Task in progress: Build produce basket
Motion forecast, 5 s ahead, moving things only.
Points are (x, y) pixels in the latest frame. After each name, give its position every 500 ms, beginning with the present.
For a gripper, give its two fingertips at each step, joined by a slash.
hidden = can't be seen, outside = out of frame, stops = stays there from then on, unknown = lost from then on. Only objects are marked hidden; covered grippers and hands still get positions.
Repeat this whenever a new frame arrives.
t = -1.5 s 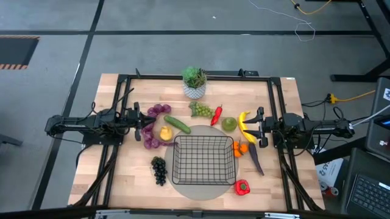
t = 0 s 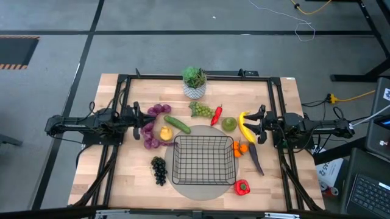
robot's left gripper: (155, 117)/(155, 118) (153, 110)/(153, 111) (149, 100)/(149, 100) (146, 96)/(146, 97) (144, 94)/(144, 94) (152, 107)/(152, 108) (150, 108)/(149, 111) (149, 104)/(149, 110) (153, 109)/(152, 114) (165, 143)/(162, 149) (163, 165)/(158, 170)
robot's right gripper: (243, 123)/(244, 116) (247, 109)/(250, 103) (248, 105)/(252, 100) (246, 108)/(250, 103) (244, 110)/(248, 105) (259, 110)/(258, 102) (268, 115)/(265, 107) (268, 118)/(264, 110) (259, 113)/(256, 106) (265, 125)/(262, 119) (259, 123)/(260, 119)

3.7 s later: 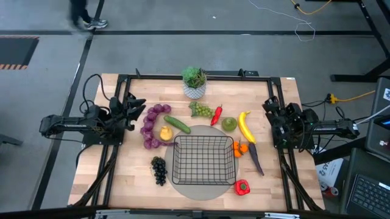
yellow banana: (244, 128) (244, 128) (244, 128) (244, 128) (244, 128) (244, 128) (244, 128) (244, 128) (245, 127) (246, 120) (217, 127)
robot's left gripper: (147, 101)/(146, 106) (159, 117)/(157, 122) (166, 156)/(162, 162) (163, 164)/(159, 170) (165, 160)/(161, 166) (169, 159)/(166, 165) stops
robot's right gripper: (265, 113)/(262, 105) (257, 117)/(254, 110) (265, 128)/(264, 123) (255, 125)/(258, 122) (251, 129)/(255, 126) (249, 129)/(254, 127) (243, 131)/(249, 128) (243, 133)/(248, 130) (245, 132)/(248, 130) (244, 125)/(247, 122) (223, 136)/(224, 131)

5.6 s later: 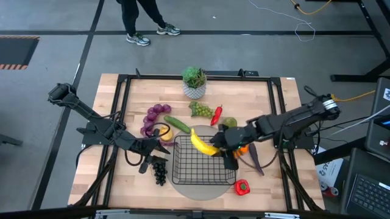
yellow banana: (202, 144) (199, 149) (199, 149) (197, 149) (196, 149) (195, 150) (193, 151) (192, 149) (192, 151) (193, 151) (199, 168)
robot's right gripper: (212, 157)/(211, 152) (208, 159)/(208, 154) (208, 159)/(208, 154) (206, 160)/(207, 154) (205, 161)/(205, 154) (204, 161)/(204, 154) (203, 161)/(202, 154) (202, 160)/(201, 153) (202, 162)/(201, 156) (202, 161)/(202, 153) (204, 167)/(203, 157)

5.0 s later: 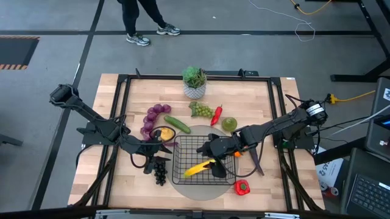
robot's right gripper: (204, 167)/(203, 157) (220, 161)/(217, 150) (228, 133)/(229, 121) (215, 134)/(216, 122) (217, 135)/(218, 123) (232, 118)/(237, 109) (239, 104)/(245, 96) (234, 112)/(239, 104) (230, 120)/(235, 112) (230, 125)/(234, 117) (229, 126)/(233, 118)

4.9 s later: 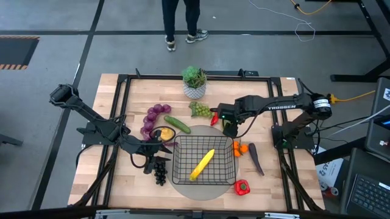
yellow banana: (202, 165) (202, 165) (202, 165) (202, 165) (202, 165) (200, 164) (197, 162) (194, 160) stops
green pear: (229, 124) (229, 124) (226, 124) (218, 122) (211, 121) (211, 136) (212, 156) (212, 167) stops
robot's right gripper: (229, 126)/(233, 118) (229, 127)/(232, 121) (230, 124)/(231, 120) (230, 121)/(230, 120) (220, 119)/(220, 119) (203, 145)/(203, 145) (203, 149)/(203, 147) (203, 148)/(203, 146) (203, 135)/(203, 133) (209, 116)/(210, 113) (237, 115)/(241, 108)

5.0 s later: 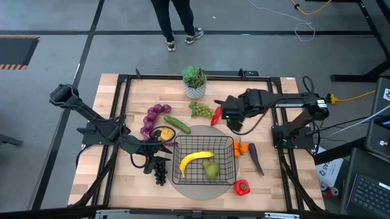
slender purple eggplant: (255, 158) (255, 158) (255, 158) (256, 159) (256, 161) (257, 162) (257, 162) (257, 162) (257, 162) (256, 153) (247, 144)
robot's right gripper: (237, 115)/(241, 108) (251, 130)/(256, 125) (250, 148)/(255, 144) (249, 157)/(254, 154) (252, 164)/(256, 161) (256, 170)/(261, 167) (255, 168)/(260, 165) (255, 166)/(260, 164) (254, 165)/(259, 163) (251, 157)/(253, 156) (244, 140)/(246, 139)

